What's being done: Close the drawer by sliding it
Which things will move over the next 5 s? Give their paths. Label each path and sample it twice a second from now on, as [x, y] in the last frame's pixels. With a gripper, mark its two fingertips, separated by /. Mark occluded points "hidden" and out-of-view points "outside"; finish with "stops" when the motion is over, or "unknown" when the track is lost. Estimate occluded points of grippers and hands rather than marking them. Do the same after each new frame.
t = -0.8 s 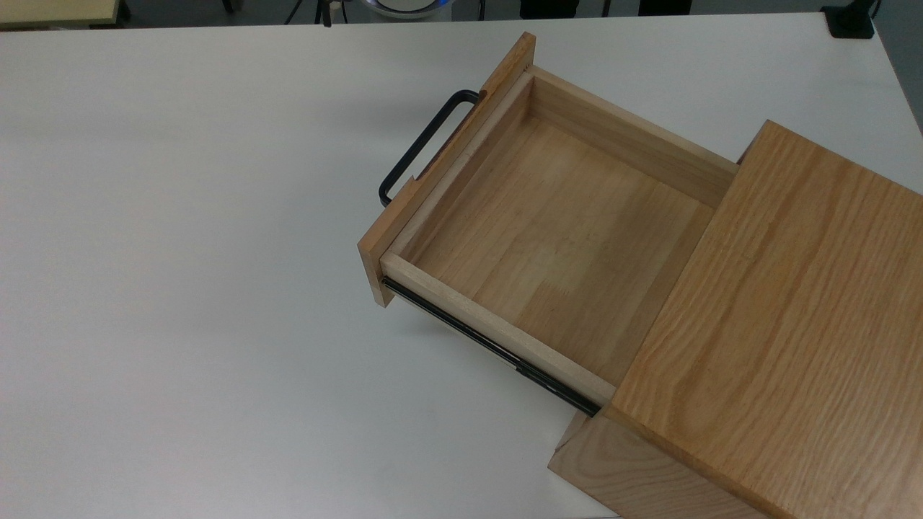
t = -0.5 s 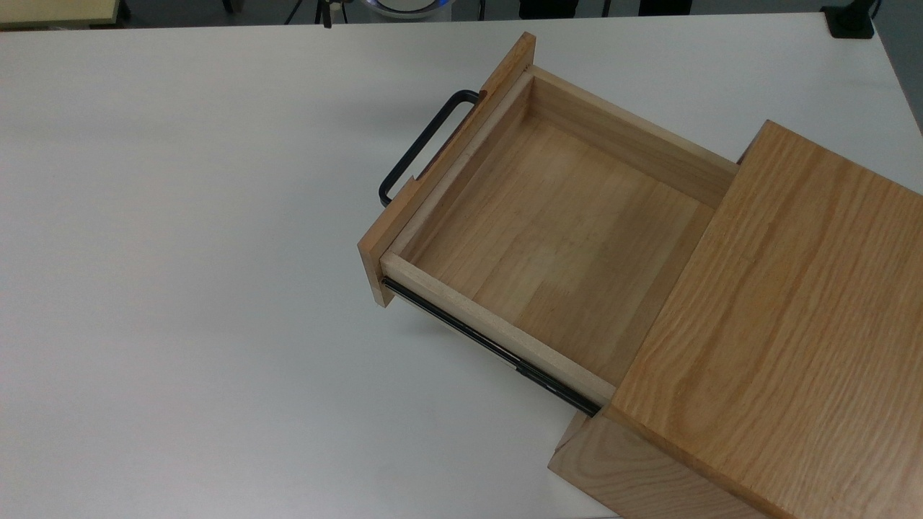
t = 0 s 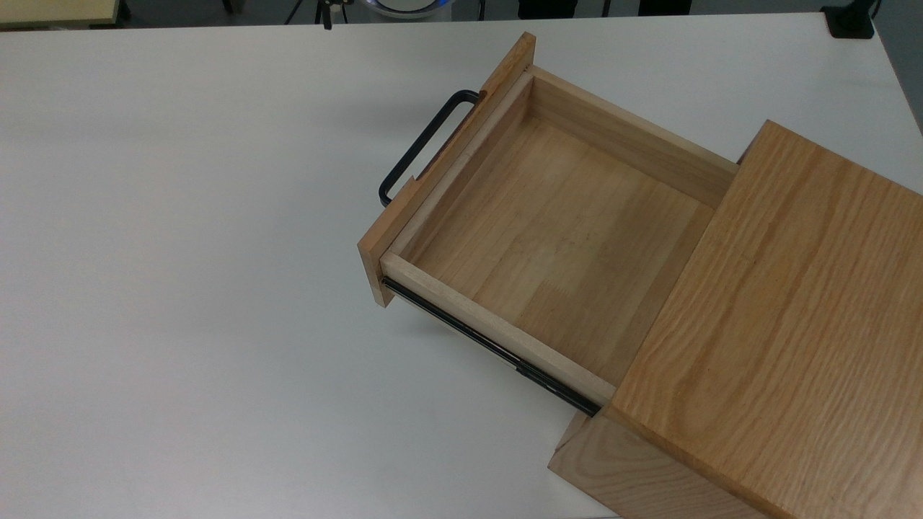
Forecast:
wooden drawer with black handle: [564, 234] [564, 234] [564, 234] [564, 234] [565, 234] [607, 258] [692, 304] [771, 348] [804, 366] stops
black robot gripper: [326, 27]/[330, 27] [318, 30]/[322, 30] [299, 34]/[304, 34] [300, 65]/[306, 65] [349, 125]/[355, 125] [425, 173]/[430, 173] [510, 209]/[515, 209] [602, 238]/[608, 238] [661, 238]/[667, 238] [658, 243]/[664, 243] [570, 215]/[576, 215]

